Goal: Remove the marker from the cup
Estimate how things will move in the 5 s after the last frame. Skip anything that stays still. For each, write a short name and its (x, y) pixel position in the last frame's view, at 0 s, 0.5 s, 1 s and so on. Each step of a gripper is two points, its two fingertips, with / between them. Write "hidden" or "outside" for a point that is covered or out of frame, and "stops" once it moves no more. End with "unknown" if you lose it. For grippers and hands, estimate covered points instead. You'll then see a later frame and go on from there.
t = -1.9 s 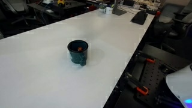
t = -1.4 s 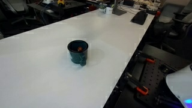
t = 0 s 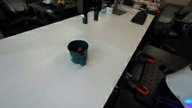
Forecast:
gripper: (95, 20)/(86, 23) (95, 26)/(86, 30) (93, 44)/(82, 49) (92, 45)/(82, 50) (89, 42)/(78, 48) (81, 35)/(68, 41) (80, 37)/(66, 42) (79, 40)/(64, 43) (79, 40)/(64, 43) (80, 36)/(64, 39) (85, 40)/(71, 45)

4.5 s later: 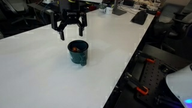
gripper: (80, 36)/(64, 39) (85, 39)/(70, 44) (87, 46)/(77, 53) (84, 48)/(74, 55) (85, 48)/(75, 55) (84, 42)/(75, 50) (85, 44)/(77, 51) (76, 40)/(73, 47) (62, 19)/(66, 24) (64, 20)/(67, 25) (66, 30)/(73, 34)

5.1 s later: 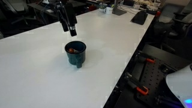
gripper: (66, 31)/(74, 36) (67, 36)/(77, 39) (66, 41)/(75, 46) (59, 39)/(68, 45) (60, 40)/(69, 46) (65, 43)/(74, 48) (66, 44)/(74, 48) (66, 45)/(71, 48) (65, 42)/(74, 47) (64, 37)/(72, 42) (64, 34)/(74, 40)

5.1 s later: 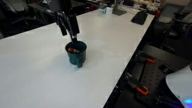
gripper: (65, 35)/(74, 42) (67, 37)/(77, 45) (71, 43)/(79, 49) (74, 47)/(79, 51) (76, 49)/(82, 53) (77, 50)/(82, 54) (77, 52)/(80, 55) (76, 51)/(79, 54) (76, 51)/(80, 54) (77, 52)/(81, 55) (76, 50)/(80, 54)

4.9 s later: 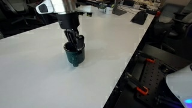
orange-capped marker: hidden hidden hidden (71, 49) hidden (74, 48) (74, 48) (74, 48) (75, 48) (77, 48) (79, 49)
dark green mug: (75, 53) (75, 53) (75, 53) (75, 53) (75, 53) (75, 53) (75, 53) (75, 53) (75, 53) (77, 53) (80, 53)
gripper: (76, 51)/(80, 53) (73, 48)/(82, 54) (75, 51)/(79, 54) (72, 49)/(80, 54) (69, 45)/(78, 52) (68, 40)/(72, 49) (67, 36)/(65, 47) (75, 36)/(70, 47) (76, 38)/(71, 49) (77, 42)/(74, 48) (77, 44)/(76, 47)

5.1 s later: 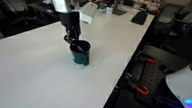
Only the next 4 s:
orange-capped marker: (80, 49) (79, 49) (75, 49) (68, 46) (61, 40) (53, 28) (61, 20) (77, 27) (87, 39)
dark green mug: (80, 53) (80, 53) (77, 52) (74, 52) stops
gripper: (77, 44)/(76, 47) (76, 45)/(75, 47) (72, 44)/(71, 47) (63, 41)/(62, 44) (58, 36)/(58, 39) (49, 23)/(48, 26) (55, 12)/(55, 14) (76, 24)/(75, 25) (86, 39)/(86, 40)

